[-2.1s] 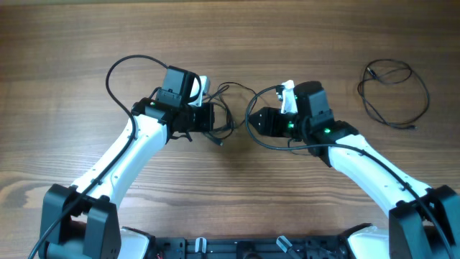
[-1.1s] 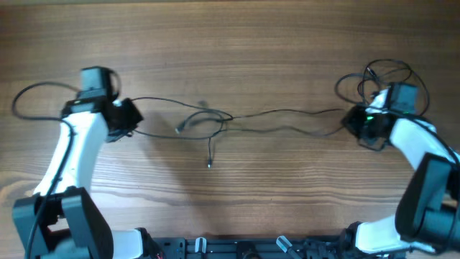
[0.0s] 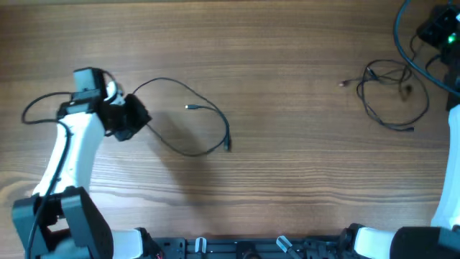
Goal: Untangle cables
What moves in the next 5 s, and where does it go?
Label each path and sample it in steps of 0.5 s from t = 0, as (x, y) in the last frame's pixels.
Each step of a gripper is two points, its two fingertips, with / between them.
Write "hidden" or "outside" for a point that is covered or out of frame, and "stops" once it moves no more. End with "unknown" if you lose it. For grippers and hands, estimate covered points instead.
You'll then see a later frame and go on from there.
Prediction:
thin black cable: (392, 69) (405, 78) (400, 102) (397, 117) stops
thicker black cable: (188, 117) (197, 119) (197, 119) (198, 117) (208, 117) (226, 126) (244, 135) (251, 138) (252, 137) (348, 91) (375, 75)
robot's left gripper: (149, 119)/(149, 119) (185, 120)/(185, 120) (185, 119)/(185, 119) (185, 119)/(185, 119) (261, 95)/(261, 95) (217, 113)/(233, 113) (170, 117)/(185, 112) (169, 117)/(184, 112) (169, 118)/(183, 113) (168, 121)/(182, 116) (168, 122)/(181, 118)
robot's right gripper: (437, 8)/(437, 8) outside (424, 55)/(441, 79) (432, 97)/(458, 128) (360, 76)/(389, 95) (313, 94)/(344, 102) (285, 130)/(305, 130) (289, 127)/(299, 128) (297, 134)/(297, 134) (419, 23)/(419, 23) (444, 29)/(444, 30)

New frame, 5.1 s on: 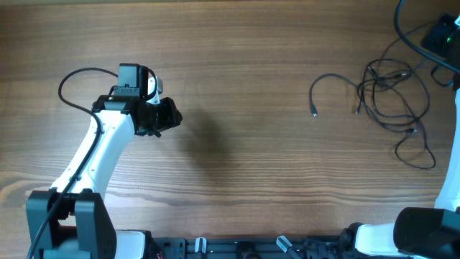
thicker black cable: (375, 74) (381, 101) (382, 100) (383, 99) (387, 100) (391, 101) stops
robot's left gripper: (168, 123)/(181, 118) (168, 123)/(181, 118) (168, 123)/(181, 118) (168, 123)/(181, 118) (168, 124)/(181, 119) (168, 124)/(181, 119) (168, 124)/(181, 119) (170, 114)/(186, 108) (174, 116)/(198, 114) (156, 145)/(191, 138) (141, 139)/(179, 134)
robot's right gripper: (446, 31)/(446, 31) (406, 51)/(442, 67) (338, 72)/(363, 80) (312, 85)/(321, 90) (340, 71)/(341, 71) (443, 51)/(447, 61) (423, 88)/(434, 122) (404, 89)/(421, 118) (297, 93)/(330, 92) (300, 111)/(335, 113) (324, 123)/(365, 122)

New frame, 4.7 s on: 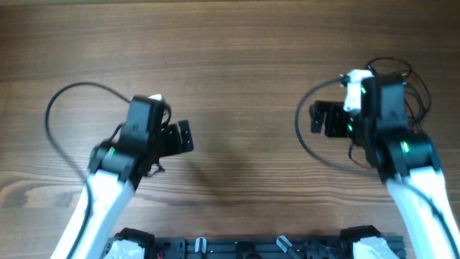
robot's left gripper: (153, 139)/(188, 133) (139, 145)/(177, 141) (139, 149)/(177, 144) (139, 149)/(177, 144) (139, 149)/(177, 144) (139, 149)/(177, 144) (139, 149)/(177, 144) (139, 149)/(177, 144) (134, 144)/(171, 138) (119, 128)/(155, 129) (127, 137)/(164, 138)
robot's right gripper: (312, 109)/(350, 110) (324, 123)/(364, 123) (317, 126)/(355, 127) (347, 122)/(397, 117) (355, 124)/(405, 122) (329, 133)/(369, 130) stops

